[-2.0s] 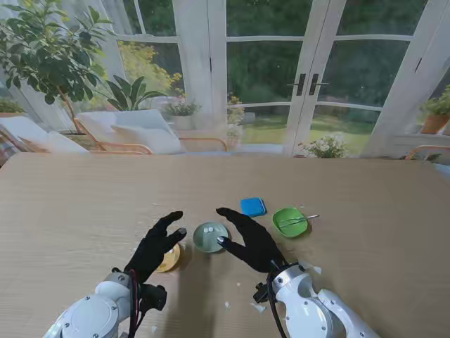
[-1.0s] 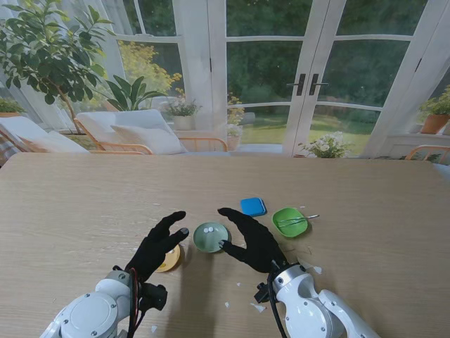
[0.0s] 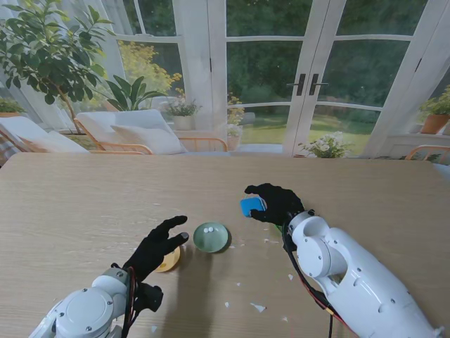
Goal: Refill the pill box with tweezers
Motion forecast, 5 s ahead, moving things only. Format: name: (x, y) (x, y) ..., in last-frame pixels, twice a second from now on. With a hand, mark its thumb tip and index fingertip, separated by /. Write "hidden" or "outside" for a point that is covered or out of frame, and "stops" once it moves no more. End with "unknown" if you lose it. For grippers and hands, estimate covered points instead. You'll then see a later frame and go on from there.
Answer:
blue pill box: (253, 207) (253, 207) (253, 207) (253, 207) (253, 207) (252, 205) (249, 201) (244, 210) (234, 223) (228, 228) (225, 230)
left robot hand: (186, 236)/(185, 218) (187, 237)/(186, 220) (188, 237)/(187, 220) (187, 236)/(186, 219) (186, 235)/(186, 218) (186, 236)/(186, 219) (187, 237)/(187, 221) (196, 231)/(195, 225) (212, 225)/(212, 237) (223, 230)/(224, 244) (226, 235)/(228, 249)
right robot hand: (251, 213)/(246, 191) (255, 217)/(245, 193) (255, 217)/(247, 192) (256, 217)/(246, 193) (257, 216)/(247, 196) (256, 215)/(247, 194) (254, 213)/(245, 188) (250, 224)/(239, 194) (240, 239)/(229, 207) (234, 244)/(222, 211) (232, 245)/(219, 211)

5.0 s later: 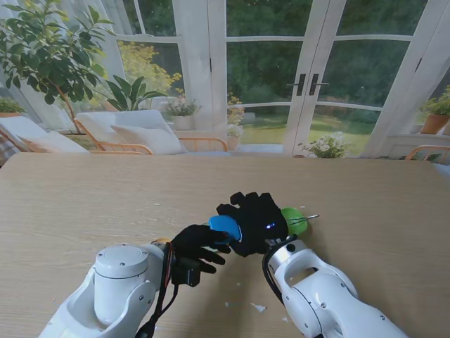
blue pill box: (225, 230) (223, 231) (222, 234) (218, 240) (213, 242) (214, 242) (217, 243) stops
left robot hand: (226, 235)/(228, 249) (228, 235)/(227, 248) (228, 238)/(223, 250) (222, 246)/(215, 258) (215, 248)/(211, 260) (215, 248)/(211, 259) (218, 249)/(214, 259) (219, 248)/(214, 257) (218, 247)/(212, 254) (220, 248)/(214, 254) (219, 248)/(212, 250)
right robot hand: (232, 245)/(219, 211) (230, 247)/(218, 213) (231, 250)/(223, 213) (234, 256)/(238, 213) (231, 244)/(234, 221) (228, 243)/(233, 235) stops

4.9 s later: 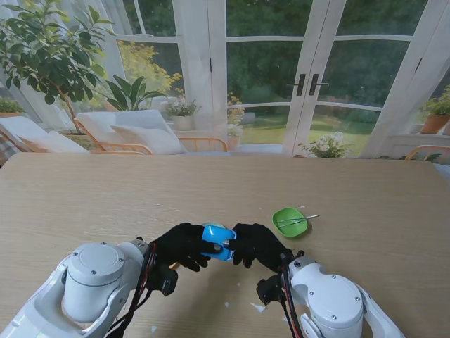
blue pill box: (219, 243) (219, 243) (216, 243) (216, 241) (216, 239) (215, 237) (214, 236) (214, 235) stops
left robot hand: (219, 248)/(212, 251) (219, 248)/(212, 249) (217, 247)/(211, 248) (216, 244)/(211, 246) (214, 242)/(210, 244) (213, 240)/(209, 242) (212, 239)/(208, 241) (213, 237)/(208, 240) stops
right robot hand: (225, 243)/(232, 233) (224, 244)/(232, 233) (227, 244)/(232, 234) (226, 243)/(232, 233) (227, 242)/(233, 232) (227, 236)/(231, 225) (228, 232)/(229, 218) (225, 243)/(229, 216) (221, 255)/(230, 213) (221, 251)/(230, 211) (226, 249)/(229, 212)

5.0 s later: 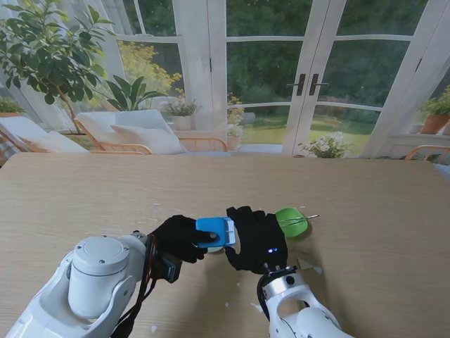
blue pill box: (215, 232) (216, 232) (217, 232) (218, 232) (219, 232) (221, 233) (222, 233) (213, 259) (206, 285) (203, 293) (202, 295)
left robot hand: (215, 236)/(210, 239) (215, 236)/(210, 239) (215, 235)/(210, 238) (214, 234)/(210, 237) (214, 232)/(210, 237) (211, 229)/(208, 236) (208, 226)/(206, 236) (195, 227)/(191, 222) (186, 234)/(182, 223) stops
right robot hand: (226, 249)/(229, 212) (221, 251)/(224, 212) (221, 252)/(225, 212) (221, 252)/(226, 213) (221, 252)/(226, 213) (222, 251)/(229, 214) (223, 251)/(232, 215) (215, 277)/(220, 241) (208, 302)/(210, 266) (204, 309)/(205, 273) (200, 314)/(202, 271)

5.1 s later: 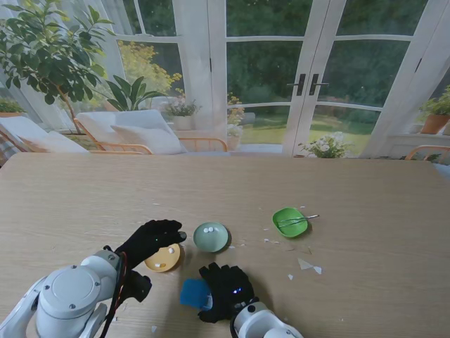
right robot hand: (200, 315)/(202, 271) (204, 299)/(208, 259) (251, 249)/(248, 224) (282, 235)/(280, 210) (299, 225)/(296, 206) (300, 223)/(296, 207) (300, 226)/(294, 211) (299, 227)/(293, 214) (296, 226)/(292, 216) stops

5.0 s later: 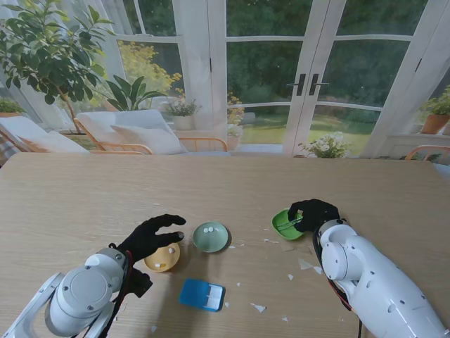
metal tweezers: (297, 221) (297, 220) (298, 219) (300, 219) (301, 220) (301, 221) (300, 221) (299, 219) (294, 216) (276, 214) (242, 218)
right robot hand: (295, 225)/(290, 218) (296, 224)/(292, 216) (296, 223)/(292, 215) (297, 223)/(293, 217) (297, 224)/(295, 218) (297, 226)/(295, 218) (297, 225)/(294, 218) (297, 224)/(293, 217) (292, 221)/(289, 213) (274, 219)/(270, 211) (241, 223)/(238, 215)

